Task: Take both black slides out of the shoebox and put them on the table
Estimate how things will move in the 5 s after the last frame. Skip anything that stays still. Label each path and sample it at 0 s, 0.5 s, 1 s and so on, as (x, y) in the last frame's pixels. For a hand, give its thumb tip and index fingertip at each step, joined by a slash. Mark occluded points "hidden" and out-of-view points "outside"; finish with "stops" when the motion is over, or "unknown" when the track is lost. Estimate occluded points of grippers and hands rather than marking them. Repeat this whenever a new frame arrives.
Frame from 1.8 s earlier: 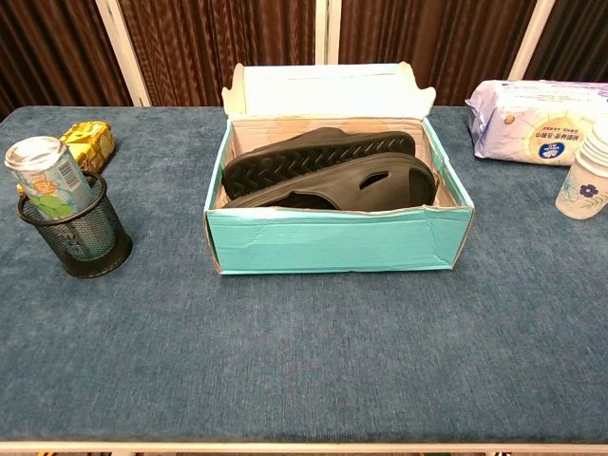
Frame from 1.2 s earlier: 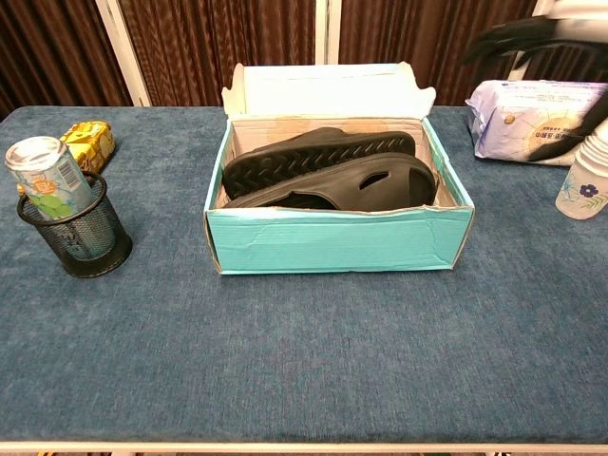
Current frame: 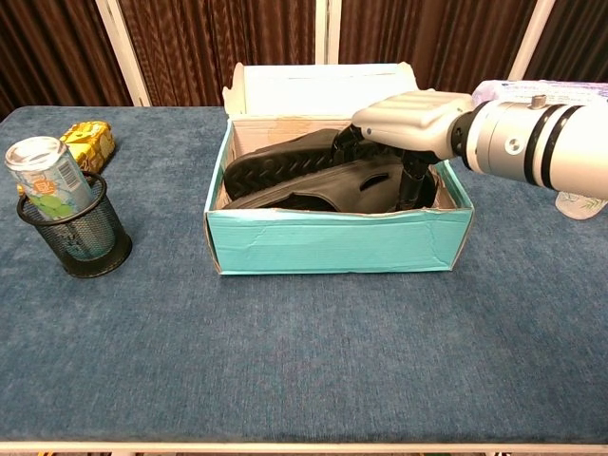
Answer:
black slide sandal: (333, 193) (325, 196) (321, 178) (321, 126) (312, 86) (280, 176) (299, 313) (313, 333) (308, 310) (317, 303) (326, 303)
turquoise shoebox: (335, 178) (329, 180) (325, 175) (324, 176) (323, 182) stops
right robot hand: (399, 214)/(337, 167) (387, 219)/(335, 170) (374, 200)/(333, 147) (374, 153)/(342, 89) (385, 124)/(356, 43) (403, 230)/(361, 122) (412, 340)/(355, 250) (394, 342)/(320, 253) (366, 308)/(279, 204) (348, 226)/(272, 114) (333, 170)/(270, 82)

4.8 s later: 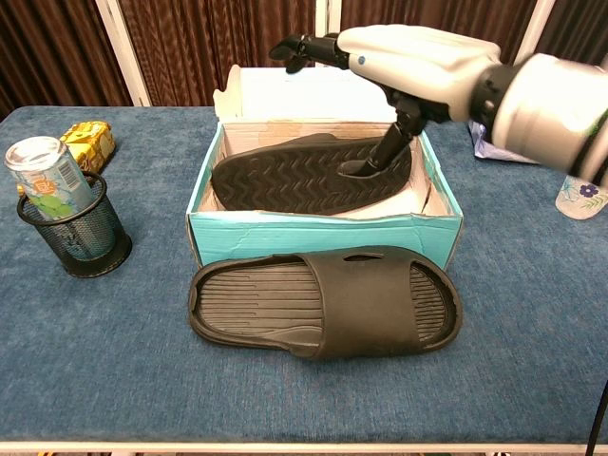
black slide sandal: (326, 303) (326, 303) (326, 303) (337, 321) (339, 323) stops
black slide sandal: (312, 175) (312, 175) (312, 175) (319, 187) (328, 198) (316, 187) (312, 112) (421, 61) (535, 155) (545, 188) (520, 216)
turquoise shoebox: (323, 182) (323, 182) (323, 182) (335, 191) (335, 193) (335, 193) (340, 187) stops
right robot hand: (339, 170)/(271, 54) (324, 170)/(269, 124) (316, 187)/(262, 146) (323, 202)/(271, 162) (341, 215)/(298, 179) (327, 201)/(283, 166) (309, 121)/(275, 74) (426, 63)/(419, 6) (546, 155)/(502, 95) (560, 190)/(514, 154) (550, 211)/(467, 147)

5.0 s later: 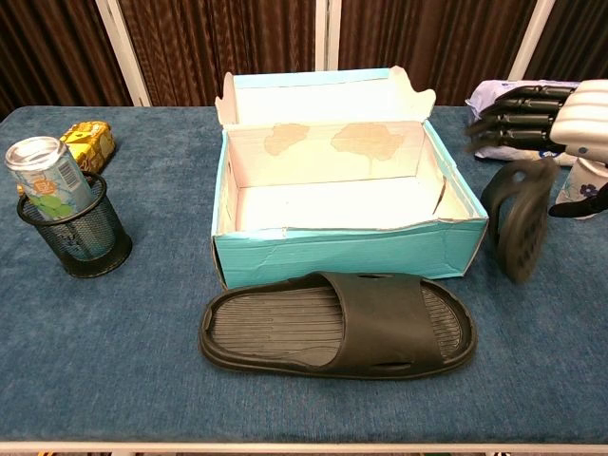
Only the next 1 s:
black slide sandal: (520, 216) (520, 247) (518, 249)
right robot hand: (550, 211)/(467, 147) (554, 178)/(483, 66) outside

